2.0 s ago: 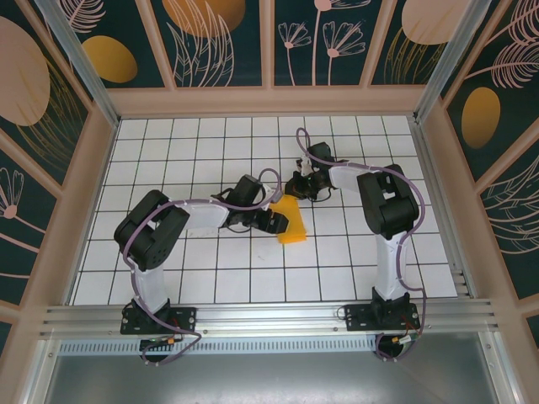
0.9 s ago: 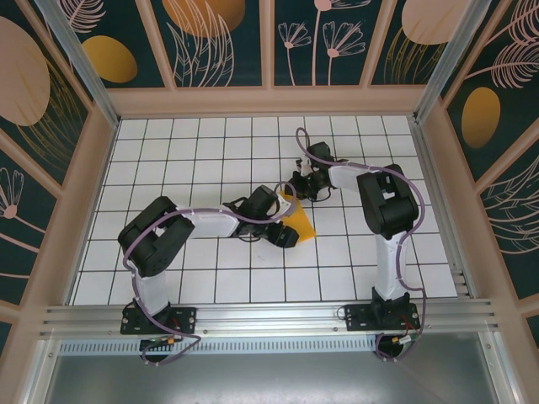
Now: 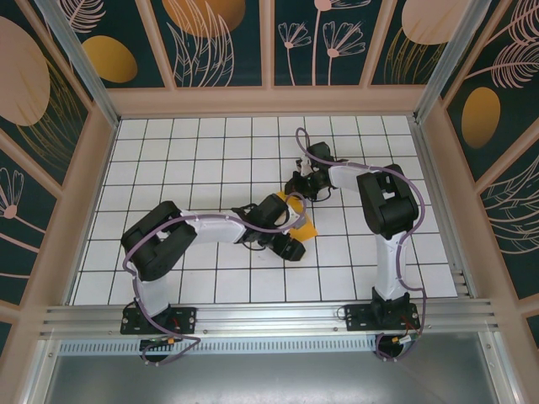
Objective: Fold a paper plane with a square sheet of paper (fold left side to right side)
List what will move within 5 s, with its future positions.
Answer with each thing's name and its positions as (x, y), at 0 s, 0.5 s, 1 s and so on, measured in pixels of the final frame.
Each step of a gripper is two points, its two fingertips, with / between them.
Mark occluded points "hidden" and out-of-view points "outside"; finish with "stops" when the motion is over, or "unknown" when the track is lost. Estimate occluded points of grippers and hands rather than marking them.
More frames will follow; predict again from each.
robot's left gripper: (291, 248)/(302, 256) (291, 234)/(303, 244) (264, 206)/(279, 208) (269, 204)/(284, 203) (264, 206)/(280, 204) (270, 200)/(285, 199) (277, 194)/(292, 192) (266, 194)/(282, 193) (264, 199)/(280, 199) stops
robot's right gripper: (285, 194)/(286, 195) (285, 194)/(286, 195) (288, 179)/(293, 182) (309, 219)/(317, 222) (312, 227)/(320, 230) (314, 228)/(323, 232) (310, 231)/(319, 235) (305, 232)/(314, 237) stops

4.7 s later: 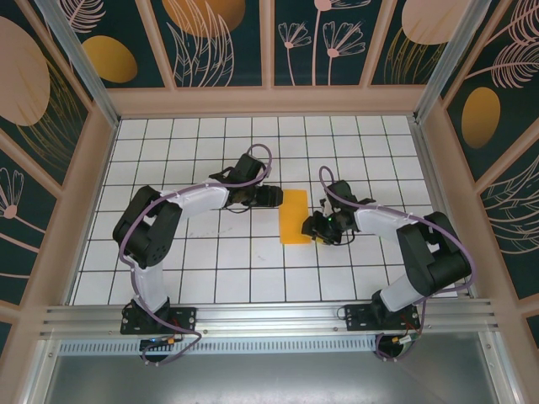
robot's left gripper: (263, 199)/(279, 199) (263, 199)/(279, 198) (260, 200)/(276, 200) (261, 210)/(277, 215) (260, 209)/(276, 214) (260, 205)/(276, 211) (265, 209)/(280, 218) (285, 224)/(302, 238) (290, 224)/(311, 240) (294, 228)/(306, 237) (300, 233)/(300, 233)
robot's right gripper: (304, 233)/(313, 238) (303, 233)/(312, 237) (301, 231)/(310, 235) (298, 221)/(306, 226) (301, 233)/(309, 238) (300, 224)/(307, 230) (298, 216)/(305, 223) (297, 208)/(303, 215) stops

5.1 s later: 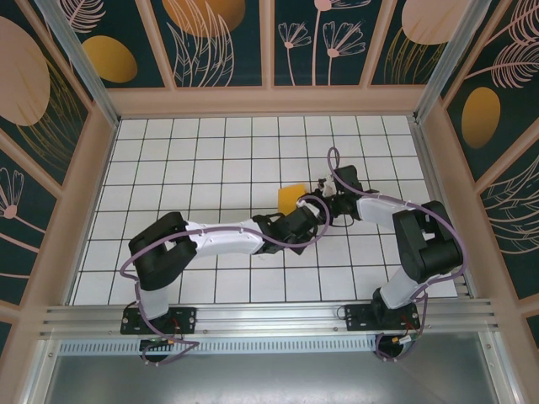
robot's left gripper: (300, 232)/(301, 232) (299, 226)/(299, 226) (291, 228)/(291, 228) (293, 227)/(294, 227) (290, 225)/(291, 225) (282, 220)/(283, 221) (279, 218)/(281, 219) stops
robot's right gripper: (295, 209)/(301, 215) (309, 196)/(320, 206) (313, 224)/(317, 227) (305, 228)/(308, 230) (303, 234)/(306, 236) stops

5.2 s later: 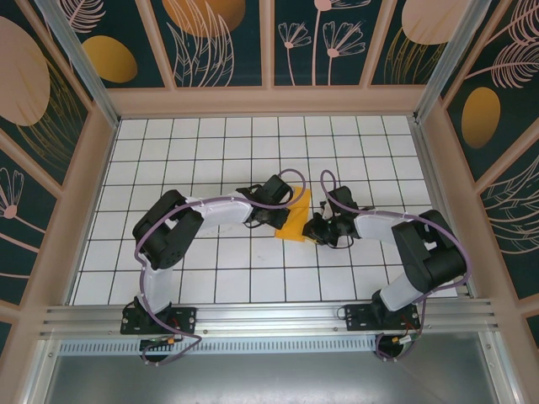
robot's right gripper: (303, 235)/(306, 237) (303, 235)/(306, 237) (303, 235)/(306, 237) (303, 235)/(306, 237) (303, 235)/(306, 237) (303, 235)/(306, 237) (303, 230)/(307, 232) (300, 212)/(301, 214) stops

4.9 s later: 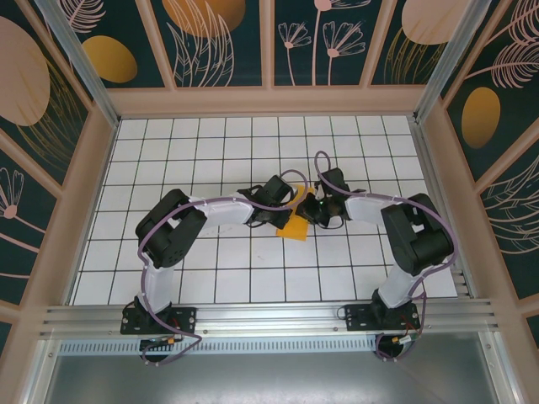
robot's left gripper: (282, 215)/(283, 216) (282, 215)/(283, 216) (282, 215)/(283, 216) (282, 215)/(284, 216) (277, 204)/(287, 209) (284, 225)/(293, 229) (283, 225)/(292, 230) (281, 229)/(290, 233) stops
robot's right gripper: (297, 214)/(299, 216) (290, 209)/(292, 210) (293, 214)/(295, 215) (295, 216)/(297, 217) (295, 216)/(297, 218) (295, 216)/(297, 218) (295, 216)/(297, 218) (295, 216)/(297, 217) (297, 215)/(299, 216) (290, 216)/(290, 216) (290, 223)/(290, 224)

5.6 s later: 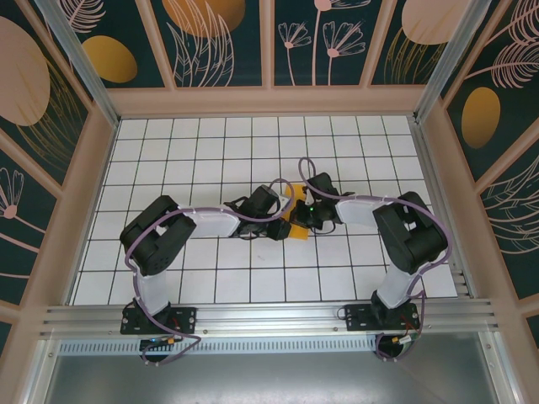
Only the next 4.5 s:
robot's left gripper: (282, 229)/(288, 232) (283, 228)/(288, 231) (283, 227)/(289, 230) (293, 220)/(299, 223) (289, 226)/(295, 229) (281, 232)/(286, 235) (267, 232)/(273, 234) (282, 223)/(287, 225) (281, 230)/(287, 231) (281, 229)/(286, 231)
robot's right gripper: (292, 221)/(292, 221) (303, 213)/(304, 213) (306, 212)/(306, 212) (306, 212)/(306, 212) (306, 212)/(306, 212) (305, 213)/(306, 213) (305, 213)/(306, 213) (305, 213)/(305, 213) (307, 206)/(307, 206) (291, 218)/(291, 218)

